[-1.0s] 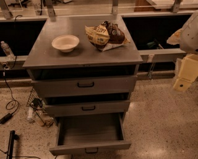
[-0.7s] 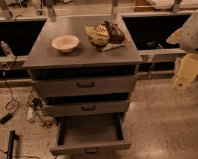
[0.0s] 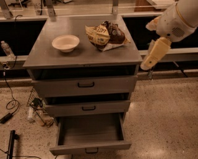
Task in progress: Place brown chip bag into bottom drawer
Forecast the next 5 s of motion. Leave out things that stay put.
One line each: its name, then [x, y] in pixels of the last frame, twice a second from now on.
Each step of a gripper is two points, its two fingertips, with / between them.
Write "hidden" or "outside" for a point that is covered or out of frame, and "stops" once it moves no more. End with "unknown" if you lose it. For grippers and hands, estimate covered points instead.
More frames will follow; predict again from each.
brown chip bag: [107, 36] [107, 36] [107, 36] [107, 36] [107, 36] [106, 40] [105, 45] [106, 50] [108, 67] [105, 96] [104, 103]
robot gripper: [144, 68]/[142, 64] [125, 51]/[125, 46] [107, 38]/[107, 34] [96, 37]/[97, 32] [92, 40]/[93, 35] [95, 43]/[96, 38] [99, 49]/[99, 44] [103, 57]/[103, 52] [106, 75]/[107, 70] [104, 93]/[104, 87] [102, 99]/[103, 94]

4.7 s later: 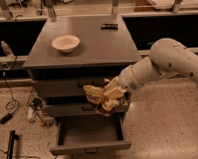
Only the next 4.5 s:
brown chip bag: [105, 98] [103, 106] [100, 117] [97, 126] [97, 127] [96, 127] [95, 129] [94, 130] [93, 131] [92, 132]
robot gripper: [104, 95]/[104, 89] [101, 102]/[102, 97] [98, 113]/[98, 109] [95, 123]/[96, 119] [95, 124]/[95, 120] [94, 125]/[95, 121] [93, 127]/[93, 124] [94, 131]/[95, 125] [95, 134]/[96, 127] [96, 136]/[97, 128]

